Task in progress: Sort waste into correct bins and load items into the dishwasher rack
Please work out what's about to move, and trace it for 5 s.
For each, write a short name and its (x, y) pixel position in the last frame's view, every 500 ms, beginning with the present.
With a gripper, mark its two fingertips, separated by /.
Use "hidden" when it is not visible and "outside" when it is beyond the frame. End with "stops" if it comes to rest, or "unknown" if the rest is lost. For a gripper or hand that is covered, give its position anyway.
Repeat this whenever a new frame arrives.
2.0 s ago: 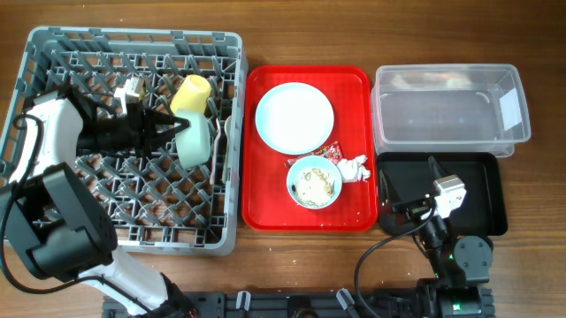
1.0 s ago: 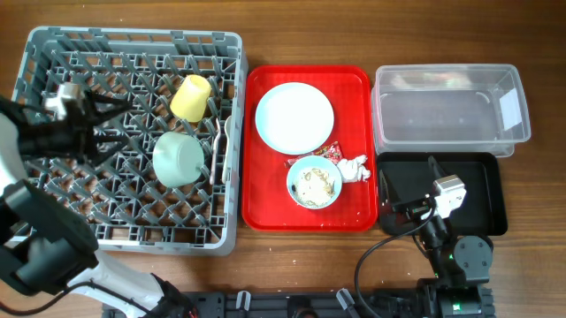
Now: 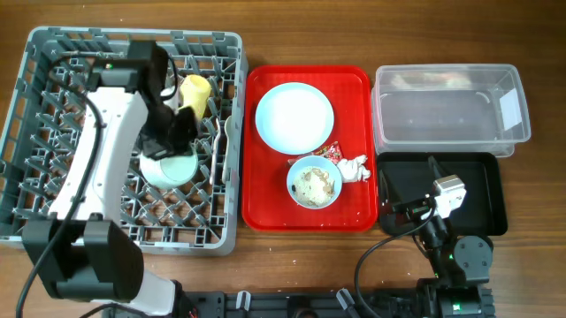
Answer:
robot's left gripper: (191, 152)/(191, 152) (170, 153)/(170, 153) (140, 160)/(140, 160) (195, 118)/(201, 115) (273, 128)/(289, 127) (248, 141)/(250, 140) (225, 151)/(234, 149) (226, 153)/(233, 152) (227, 152)/(233, 151) (229, 150)/(232, 150) (224, 150)/(234, 148)

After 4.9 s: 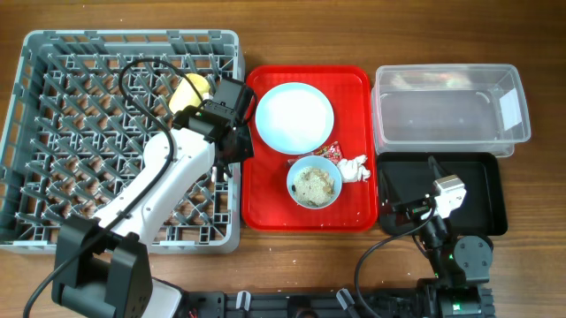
light blue bowl: (314, 182) (314, 182) (314, 182) (314, 182) (314, 182) (314, 182) (314, 182) (314, 182) (314, 182) (295, 188) (287, 191)
rice and food scraps: (314, 186) (314, 186) (314, 186) (314, 186) (314, 186) (314, 186) (314, 186) (314, 186) (314, 186) (296, 192) (289, 194)
robot's left gripper: (226, 151)/(235, 149) (205, 122)/(228, 117) (40, 156)/(90, 113) (7, 202)/(56, 154) stops
robot's right gripper: (383, 171)/(428, 159) (383, 171)/(428, 159) (383, 171)/(428, 159) (383, 171)/(428, 159) (382, 171)/(425, 158) (397, 162)/(446, 149) (374, 155)/(381, 155) (355, 167)/(355, 167) (344, 157)/(344, 157) (323, 175)/(323, 175) (323, 176)/(332, 175)

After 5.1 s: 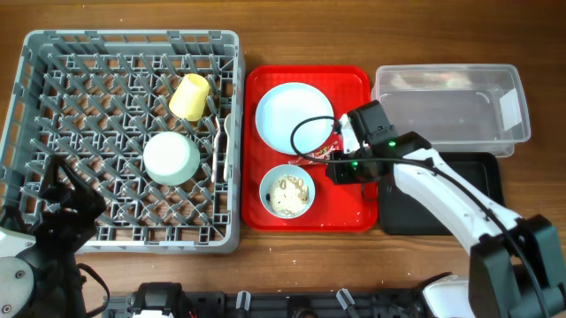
crumpled white napkin: hidden hidden (350, 121) hidden hidden hidden (407, 126) stops
robot's right gripper: (328, 172)/(338, 172) (342, 176)/(355, 177) (342, 159)/(343, 160) (418, 110)/(424, 112) (395, 84)/(431, 94) (314, 163)/(318, 164) (316, 165)/(321, 170) (323, 157)/(323, 157) (310, 159)/(333, 177) (312, 165)/(325, 181) (322, 159)/(330, 170)

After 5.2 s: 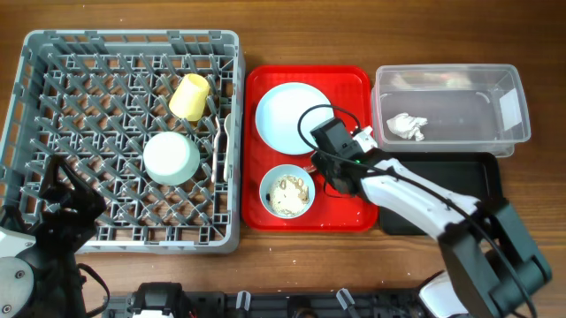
red snack wrapper: (331, 165) (332, 167) (353, 154) (428, 104) (436, 133) stops
robot's right gripper: (321, 156)/(331, 167) (319, 160)/(330, 173) (325, 151)/(325, 151) (441, 114)/(441, 116) (410, 98)/(434, 113) (259, 208)/(281, 188) (262, 211)/(271, 197) (262, 217)/(272, 202) (266, 217)/(272, 208) (268, 206)/(270, 202) (268, 209)/(273, 201)

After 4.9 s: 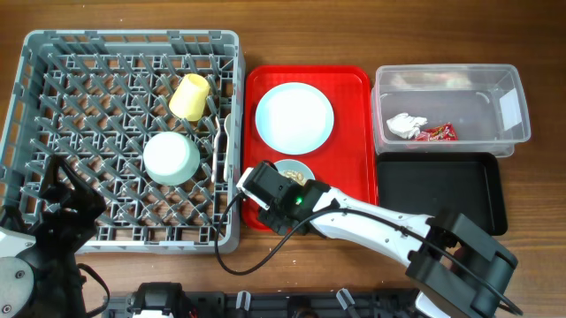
light blue bowl: (288, 185) (287, 185) (312, 158) (444, 145) (423, 163) (445, 163) (436, 170) (439, 168) (436, 158) (402, 134) (368, 110)
rice and food scraps: (289, 189) (288, 189) hidden hidden hidden (442, 196) (442, 196) (443, 196) stops
robot's right gripper: (268, 209)/(273, 201) (267, 208)/(272, 200) (279, 188)/(279, 188) (422, 144)/(422, 144) (427, 158)/(427, 158) (458, 156)/(458, 156) (455, 158)/(454, 159) (457, 156)/(457, 156) (462, 150)/(461, 150) (460, 147)/(459, 147) (367, 121)/(367, 121)

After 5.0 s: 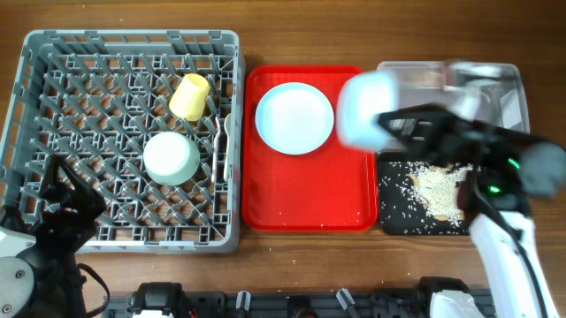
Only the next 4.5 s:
light blue bowl: (368, 110) (274, 199) (268, 196) stops
robot's left gripper: (8, 202)/(56, 155) (8, 202)/(56, 155) (8, 202)/(56, 155) (8, 202)/(56, 155) (8, 202)/(56, 155) (8, 202)/(56, 155) (111, 157)/(153, 136) (246, 125)/(257, 119) (323, 113)/(336, 114) (328, 126)/(339, 128)
robot's right gripper: (367, 121)/(367, 121) (261, 203)/(262, 203) (275, 184)/(314, 169) (481, 224)/(526, 201) (455, 238)/(504, 226) stops

